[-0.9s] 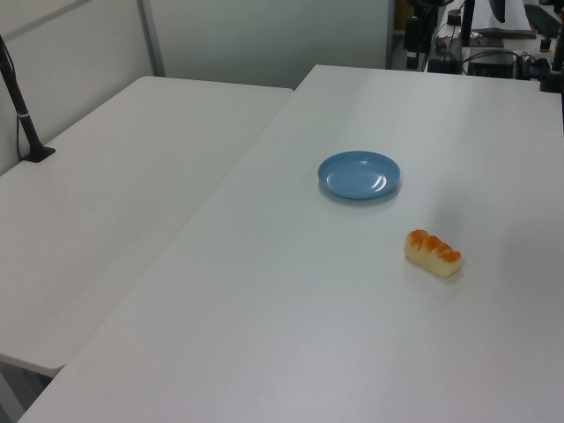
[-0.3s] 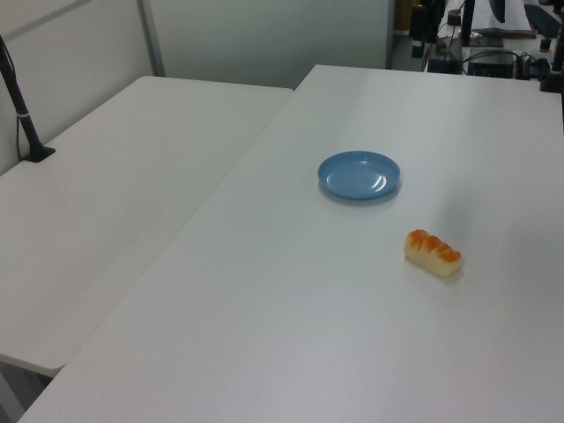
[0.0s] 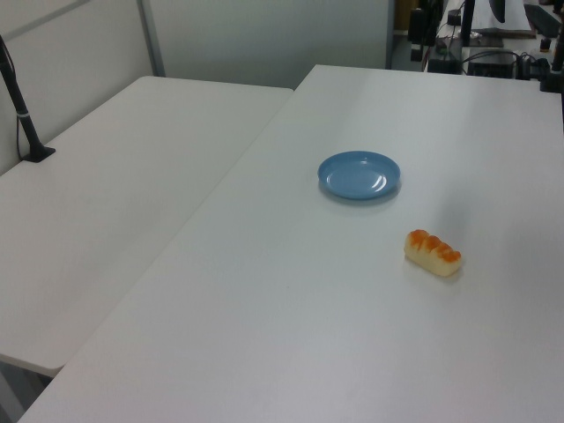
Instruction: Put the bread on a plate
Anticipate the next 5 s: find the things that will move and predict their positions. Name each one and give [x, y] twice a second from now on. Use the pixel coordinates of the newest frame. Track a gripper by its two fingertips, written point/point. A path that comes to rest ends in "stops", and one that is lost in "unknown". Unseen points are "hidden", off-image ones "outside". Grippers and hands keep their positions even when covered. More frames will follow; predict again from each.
small bread roll with orange top: [433, 253] [433, 253] [433, 253] [433, 253] [433, 253] [434, 255] [434, 240] [424, 202] [402, 146] [389, 144] [378, 152]
gripper: [428, 48]/[416, 62] [421, 73]/[408, 89] [431, 147]/[413, 166] [437, 214]/[418, 239] [439, 238]/[419, 263] [434, 247]/[420, 264] [432, 257]/[428, 263] [420, 199]/[415, 204] [399, 143]/[393, 148] [385, 135]/[379, 139] [375, 151]/[368, 154]

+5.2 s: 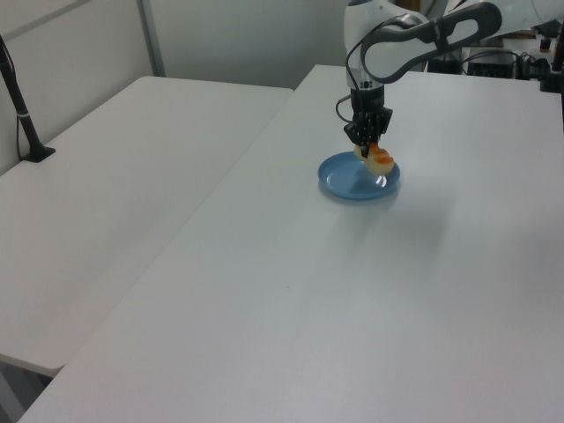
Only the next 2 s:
small bread roll with orange top: [375, 158] [369, 171] stops
gripper: [373, 156]/[366, 160] [377, 161]/[357, 172] [376, 148]/[349, 162] [394, 93]/[371, 108] [404, 68]/[387, 82]

